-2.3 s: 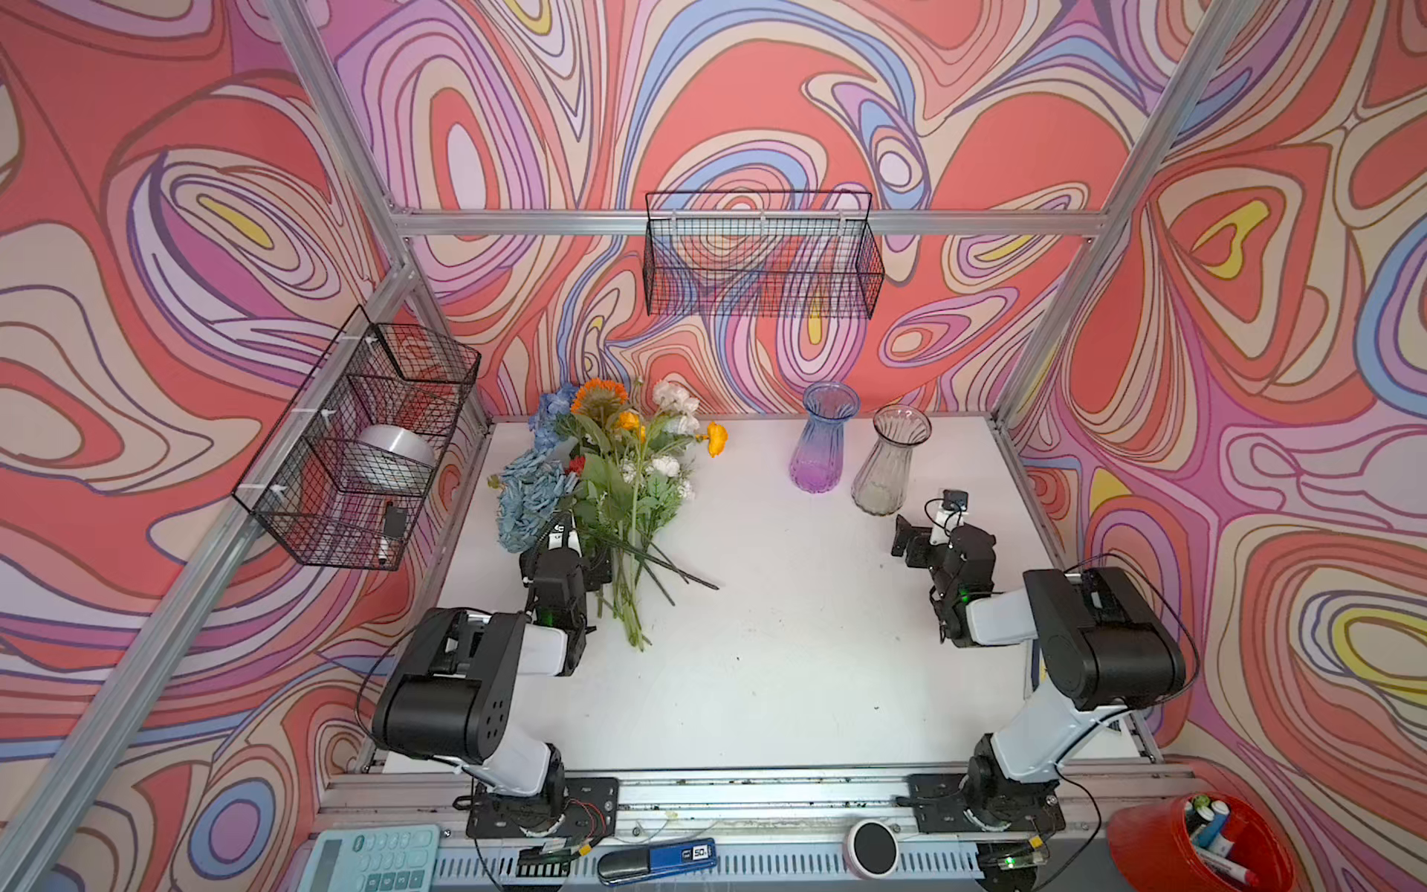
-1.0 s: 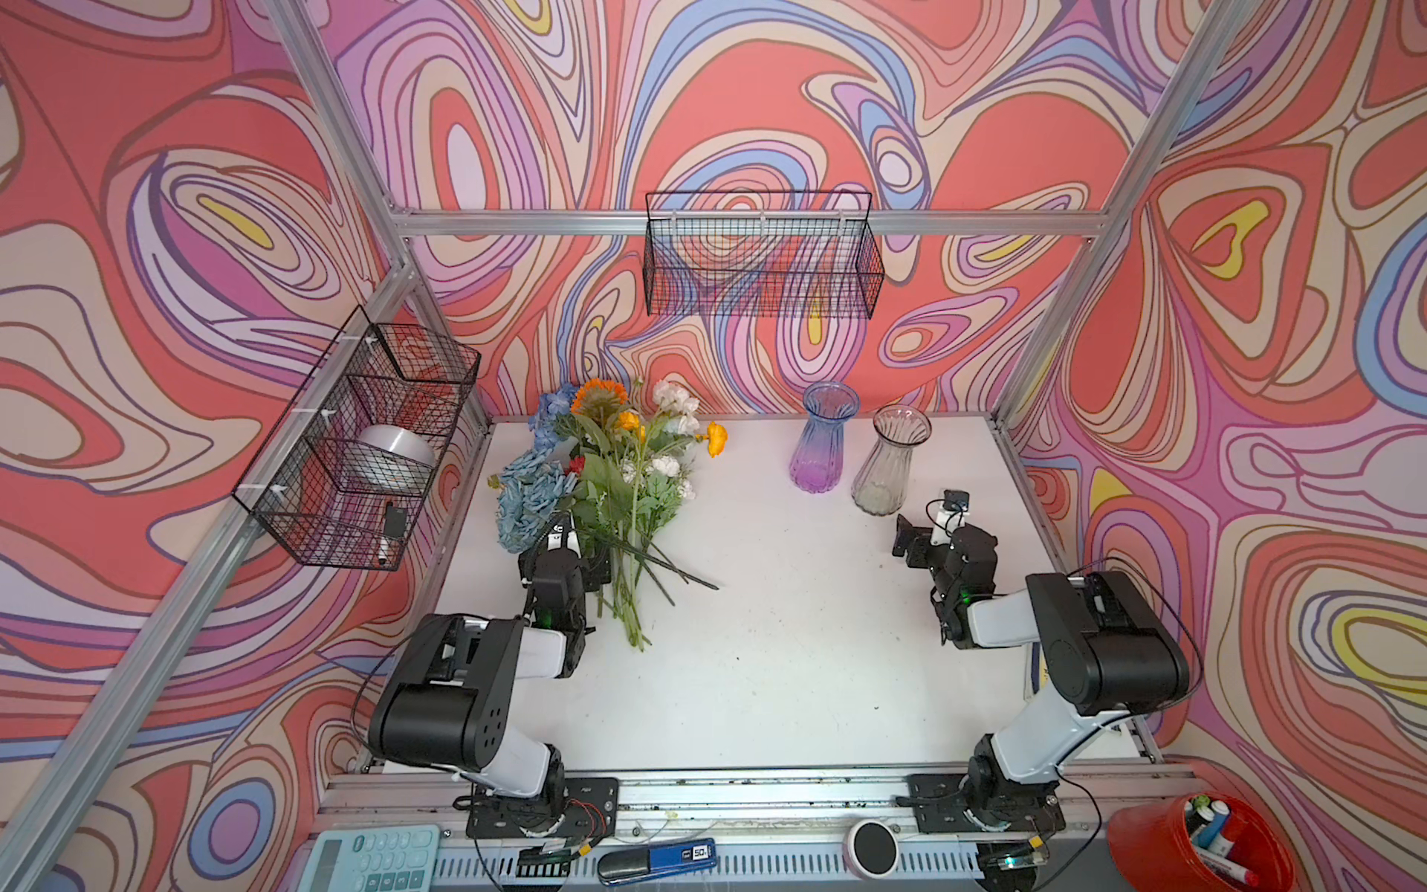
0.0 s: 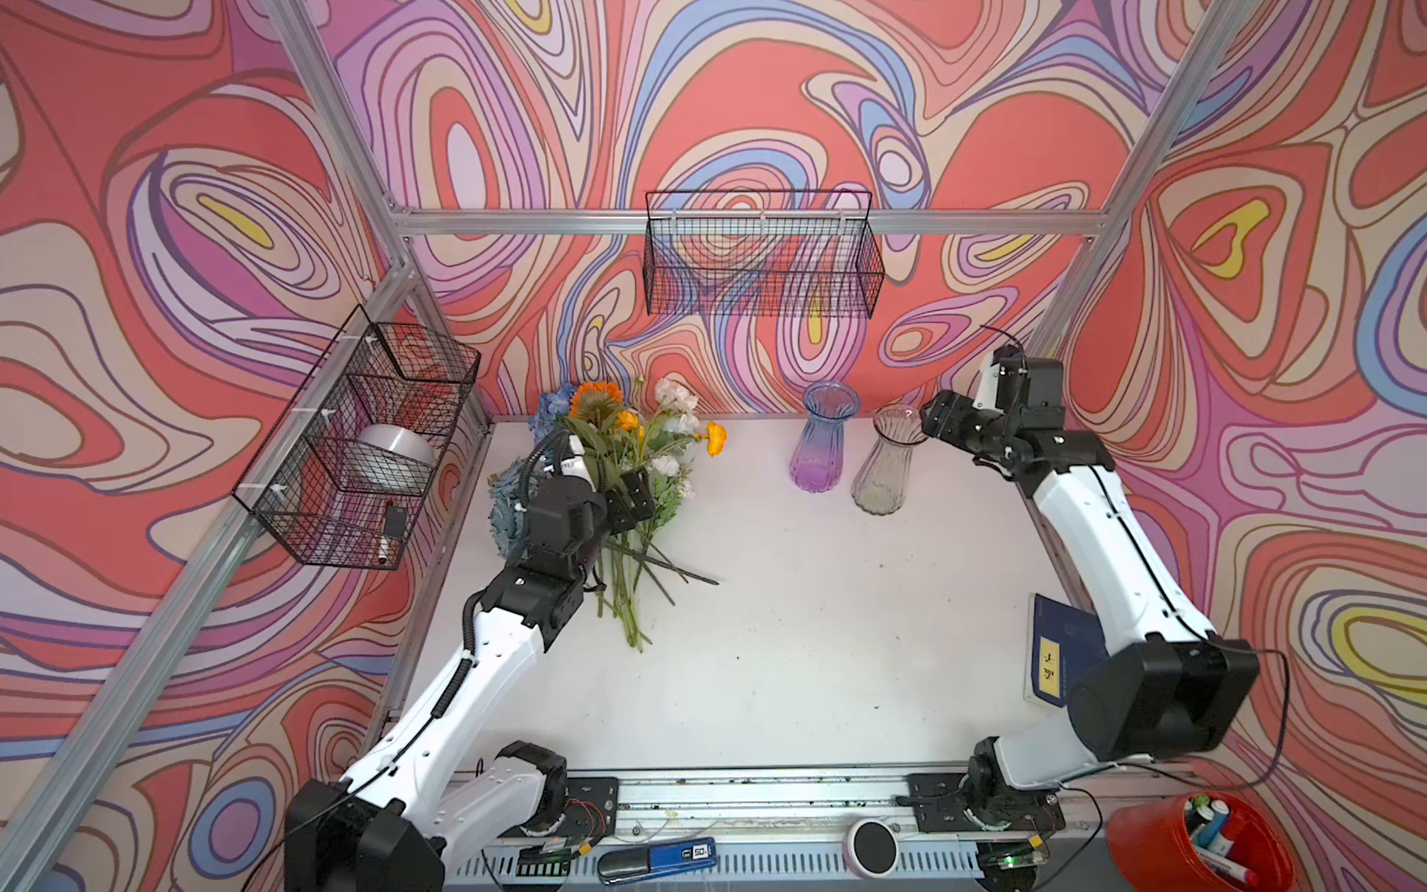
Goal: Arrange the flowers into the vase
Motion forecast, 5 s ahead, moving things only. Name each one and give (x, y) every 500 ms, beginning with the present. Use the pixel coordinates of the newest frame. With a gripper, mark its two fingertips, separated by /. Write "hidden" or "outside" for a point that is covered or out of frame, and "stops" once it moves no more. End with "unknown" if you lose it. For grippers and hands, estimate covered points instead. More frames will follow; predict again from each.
clear ribbed glass vase: (890, 459) (890, 459) (885, 464) (891, 489) (814, 520) (789, 524) (772, 525) stops
white poppy stem: (656, 455) (656, 455) (656, 455) (656, 455) (656, 455) (656, 455) (656, 455) (656, 455) (656, 452) (650, 440) (632, 412)
robot's left gripper: (590, 488)/(644, 470) (652, 499)/(706, 489) (629, 496)/(686, 484) (588, 503)/(649, 486) (523, 514)/(579, 485) (569, 525)/(608, 510) (600, 528)/(631, 518) (627, 525)/(645, 522) (626, 539)/(640, 538) stops
robot's right gripper: (923, 411)/(961, 427) (928, 422)/(952, 435) (920, 434)/(924, 436) (923, 453)/(928, 456) (847, 483)/(851, 485) (803, 490)/(807, 491) (789, 471)/(804, 479) (817, 441)/(845, 452) (834, 447)/(884, 464) (848, 444)/(899, 461) (854, 449)/(903, 465)

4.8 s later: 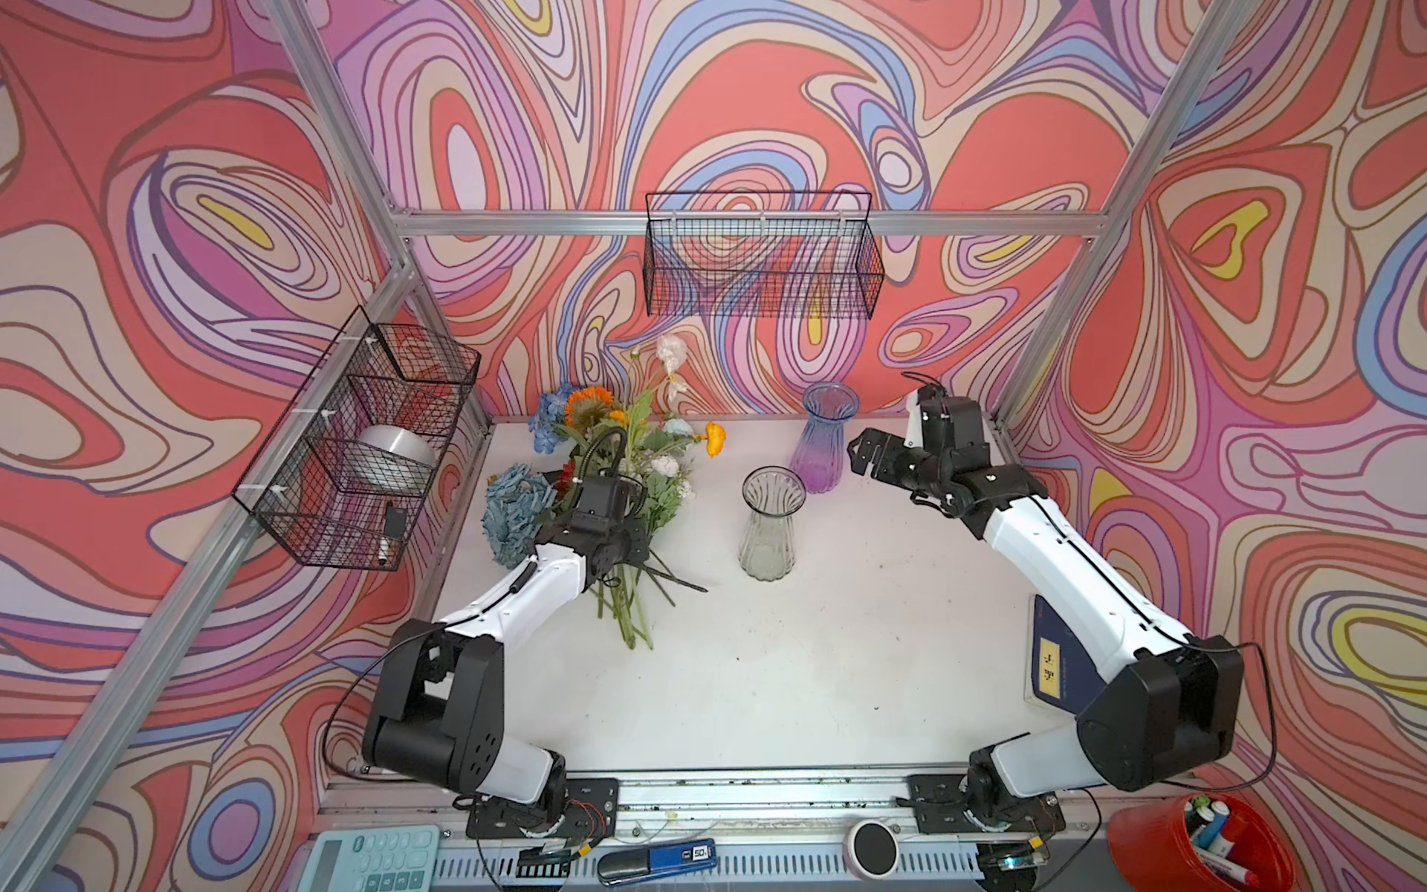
white poppy stem: (642, 428) (618, 388) (624, 277) (721, 214) (808, 235) (879, 313) (907, 384) (901, 403) (914, 413) stops
robot's left gripper: (630, 537)/(633, 537) (628, 504)/(631, 503) (637, 441)/(640, 441) (711, 384)/(714, 384) (771, 389)/(773, 390) (795, 451)/(797, 452) (799, 480)/(805, 484) (765, 471)/(808, 496) (673, 478)/(724, 485) (615, 564)/(663, 553) (588, 580)/(618, 557)
robot's right gripper: (851, 447)/(901, 463) (853, 433)/(900, 446) (814, 424)/(862, 422) (820, 431)/(869, 431) (851, 459)/(906, 462) (854, 465)/(911, 467) (851, 480)/(907, 479) (827, 485)/(877, 476) (781, 505)/(825, 488) (770, 520)/(819, 508) (765, 537)/(812, 526)

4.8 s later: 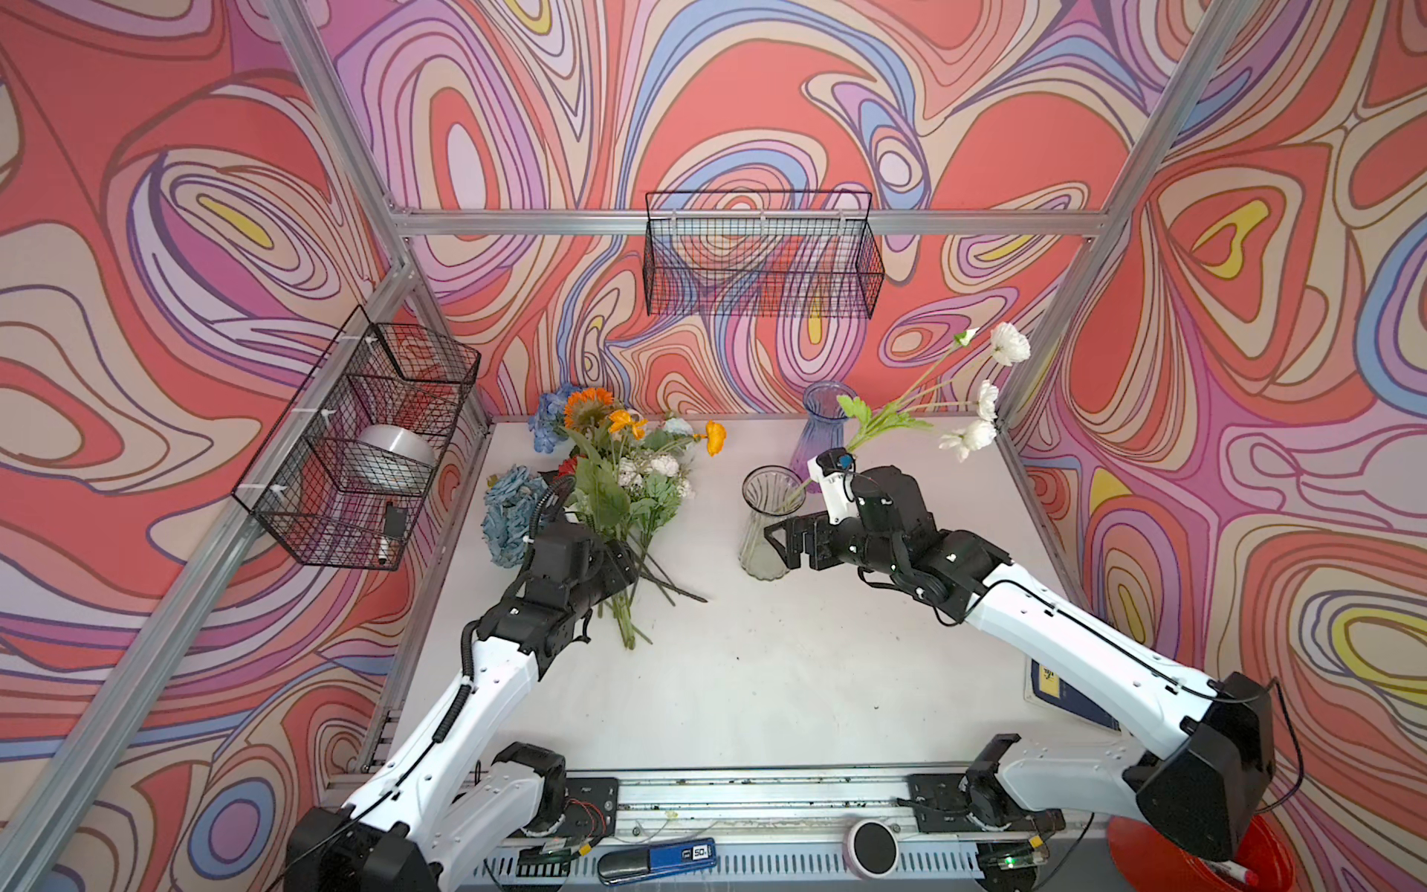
large orange flower: (598, 448) (598, 448) (598, 448) (598, 448) (598, 448) (620, 445) (647, 440) (657, 448) stops
robot's left gripper: (593, 572)/(630, 552) (587, 586)/(611, 569) (586, 611)/(609, 596) (578, 607)/(601, 590) (585, 606)/(607, 590) (585, 603)/(604, 587) (593, 600)/(614, 581) (591, 568)/(611, 555) (614, 532)/(632, 525) (627, 533)/(641, 530) (635, 527)/(644, 525)
robot's right gripper: (766, 533)/(814, 521) (762, 536)/(797, 530) (665, 529)/(690, 522) (636, 551)/(654, 544) (640, 554)/(652, 548) (659, 554)/(661, 553) (673, 536)/(675, 536) (677, 546)/(679, 545) stops

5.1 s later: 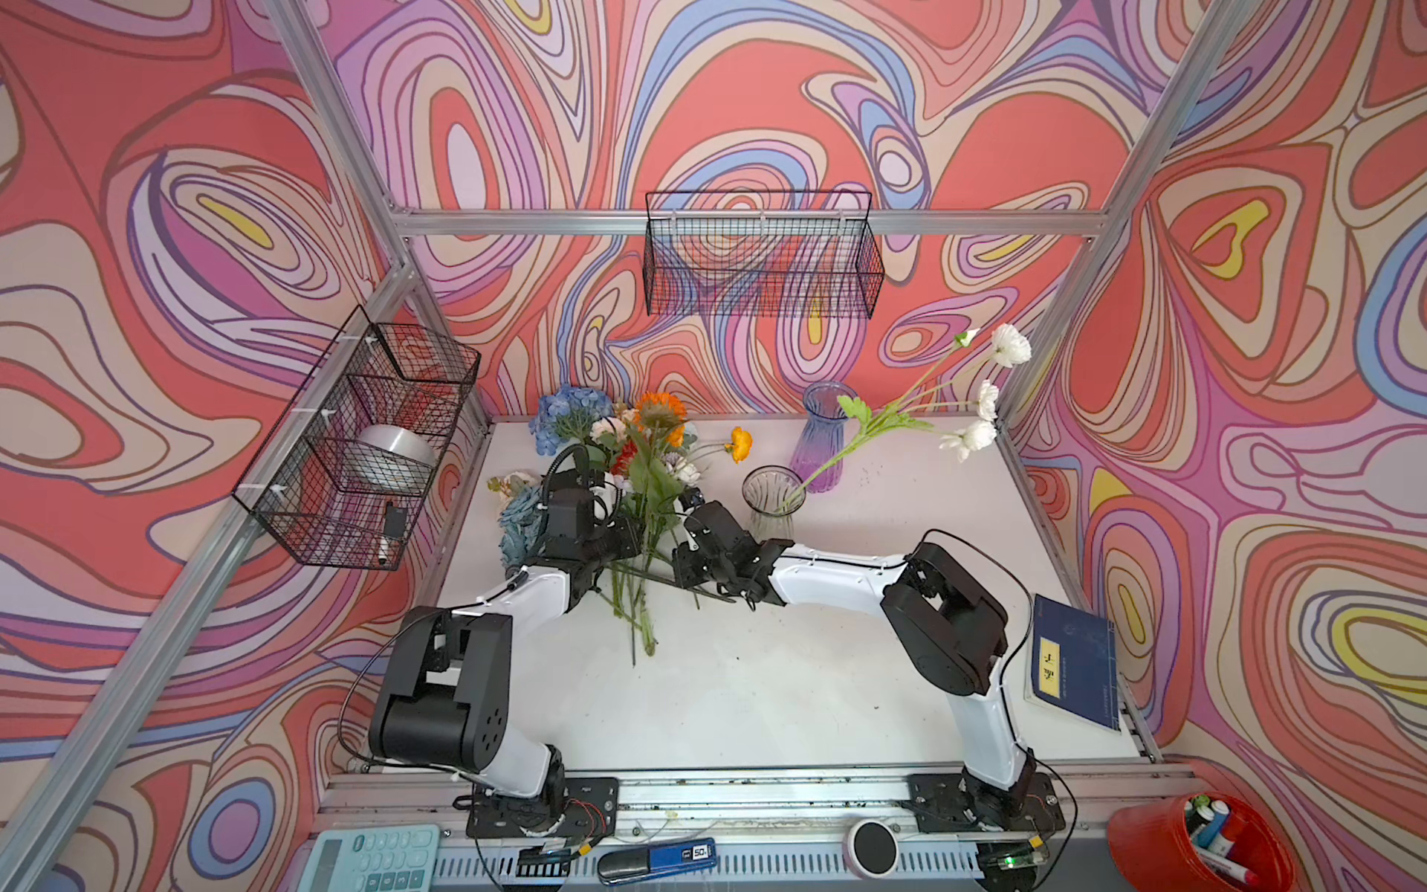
large orange flower: (647, 453) (628, 442) (590, 409) (565, 371) (573, 366) (629, 392) (633, 404) (632, 384) (626, 362) (620, 341) (613, 341)
dusty blue rose stem: (571, 542) (573, 545) (578, 559) (589, 584) (584, 607) (571, 595) (562, 589) (567, 576) (574, 562) stops
robot's left gripper: (634, 526)/(646, 524) (642, 525)/(645, 524) (618, 485)/(620, 485) (590, 444)/(593, 444) (611, 458)/(613, 457) (638, 477)/(641, 477) (641, 489)/(643, 489) (641, 492)/(643, 492) (637, 485)/(640, 485) (631, 432)/(634, 432) (631, 442)/(634, 442)
robot's right gripper: (674, 556)/(676, 555) (677, 558)/(679, 557) (682, 569)/(685, 569) (676, 565)/(688, 561) (679, 536)/(701, 528) (703, 520)/(729, 508) (667, 596)/(685, 574) (682, 617)/(692, 604) (684, 623)/(686, 620) stops

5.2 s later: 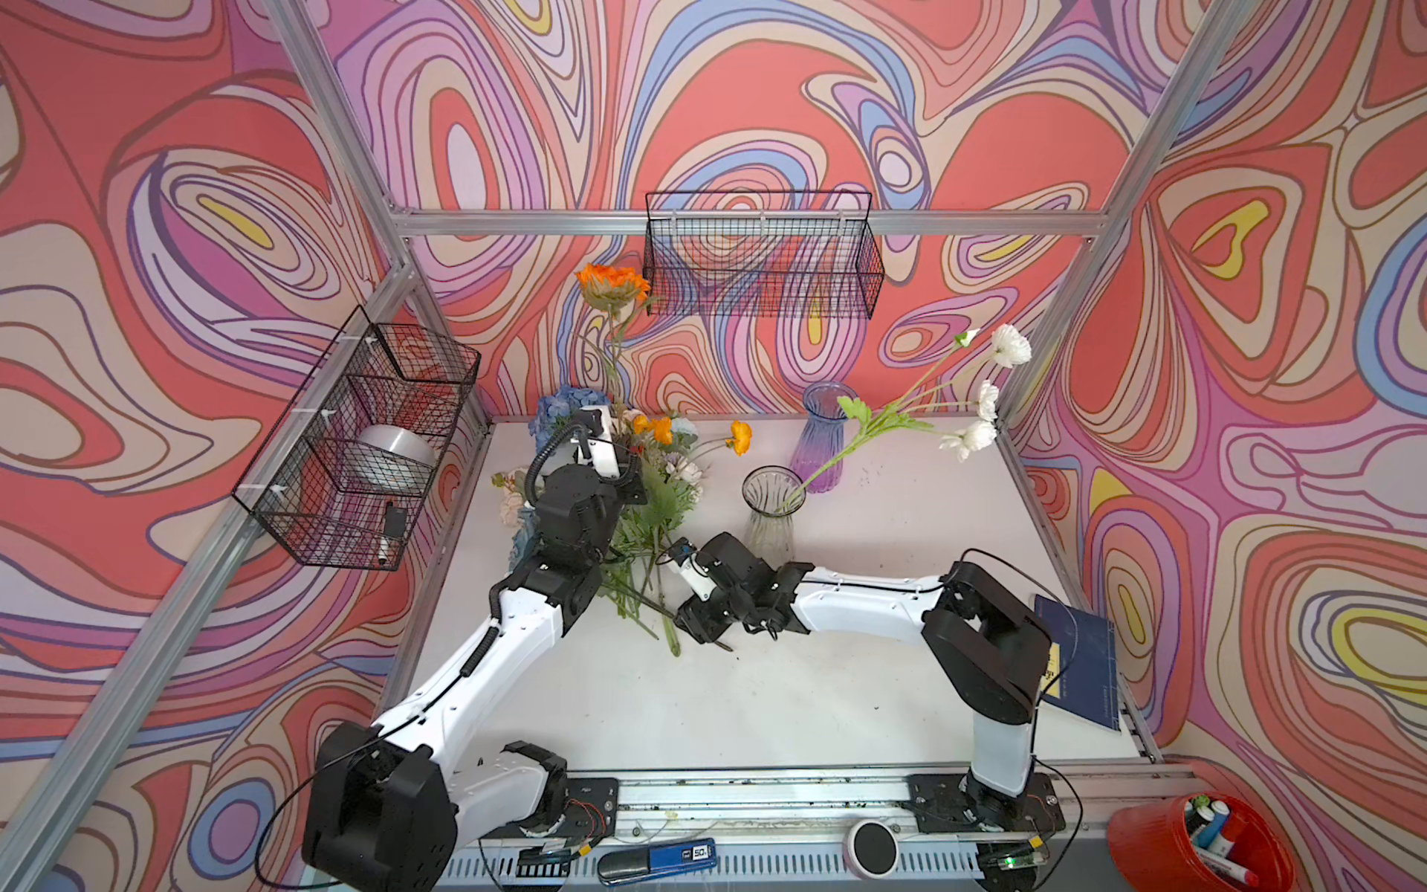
large orange flower: (611, 341) (584, 332) (754, 281) (820, 252) (856, 325) (856, 380) (838, 387) (814, 374) stops
dusty blue rose stem: (575, 555) (551, 615) (560, 640) (545, 642) (542, 640) (542, 640) (542, 640) (542, 640) (542, 640) (542, 640) (565, 610)
robot's left gripper: (625, 435)/(628, 436) (629, 435)/(632, 436) (751, 399)/(754, 400) (799, 346)/(802, 348) (820, 427)/(822, 428) (808, 454)/(820, 461) (765, 454)/(825, 483) (677, 488)/(735, 499) (570, 550)/(618, 526) (537, 578)/(574, 542) (543, 578)/(577, 542)
robot's right gripper: (675, 622)/(697, 601) (688, 559)/(733, 521) (799, 528)/(855, 511) (812, 555)/(867, 541) (817, 557)/(871, 542) (811, 562)/(863, 546) (791, 566)/(829, 546) (728, 618)/(752, 589) (656, 651)/(675, 615) (631, 656)/(640, 628) (629, 638)/(630, 635)

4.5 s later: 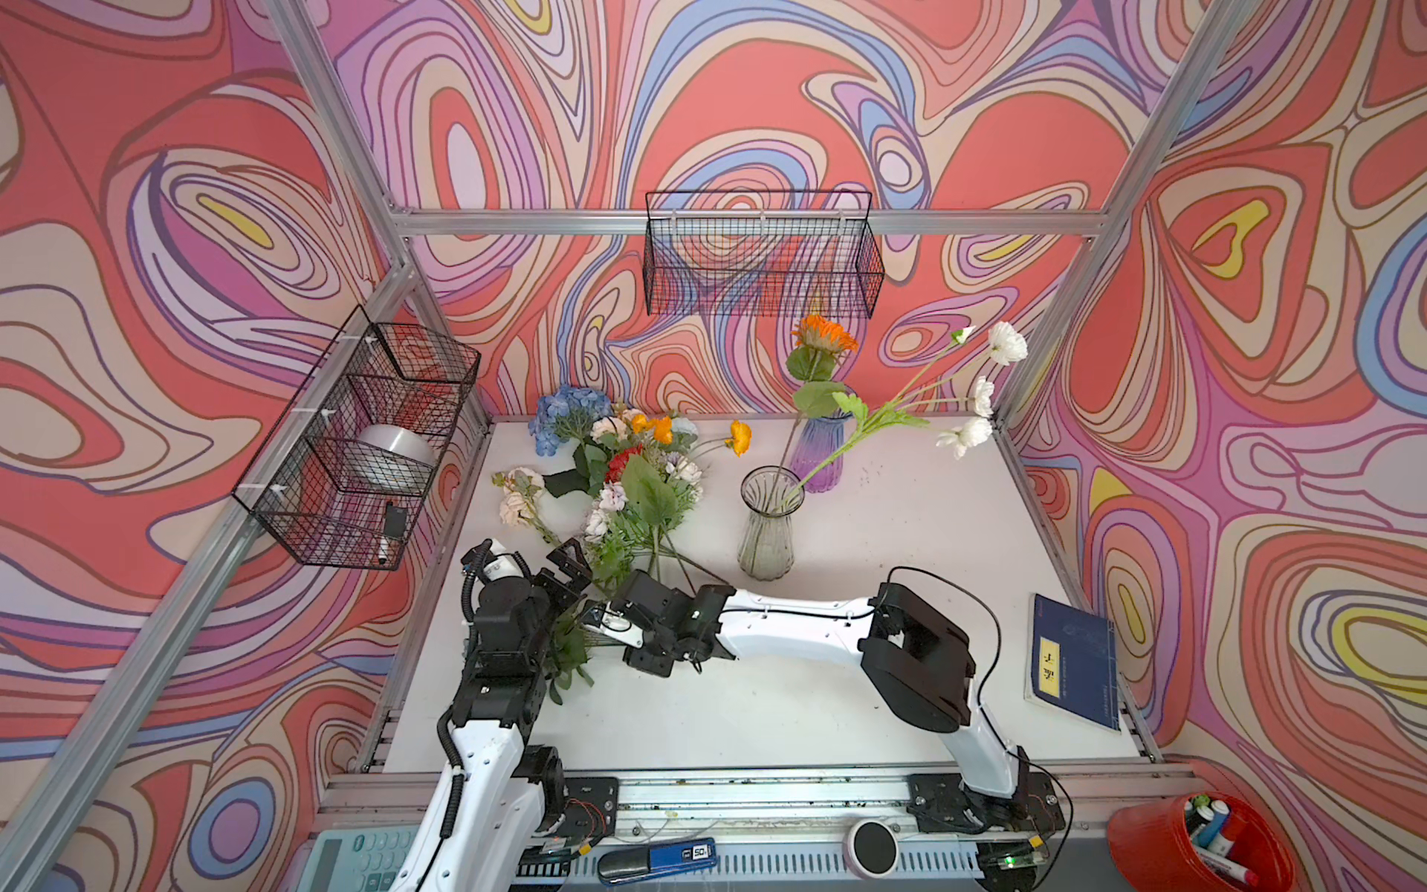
white poppy stem: (912, 410) (912, 410) (912, 410) (912, 410) (912, 410) (912, 410) (905, 408) (877, 396) (867, 392) (881, 398) (890, 403)
large orange flower: (814, 372) (814, 372) (814, 372) (814, 372) (814, 372) (814, 372) (809, 375) (785, 382) (780, 387) (790, 389) (796, 391)
dusty blue rose stem: (542, 640) (565, 610) (589, 580) (618, 429) (652, 330) (691, 339) (728, 374) (742, 388) (738, 406) (744, 426) (746, 445)
robot's left gripper: (537, 578)/(574, 542) (543, 578)/(577, 542) (536, 514)/(569, 485) (526, 500)/(554, 479) (588, 521)/(607, 503) (639, 538)/(664, 526) (685, 499)/(719, 504) (718, 450)/(751, 460) (724, 440)/(757, 454) (729, 448)/(760, 459) (724, 458)/(761, 469)
robot's right gripper: (631, 656)/(640, 628) (629, 638)/(630, 635) (658, 610)/(660, 607) (668, 509)/(671, 507) (684, 407)/(686, 405) (722, 403)/(725, 400) (748, 457)/(751, 455) (760, 465)/(763, 464) (755, 482)/(761, 478) (757, 491)/(771, 482) (765, 496)/(790, 482)

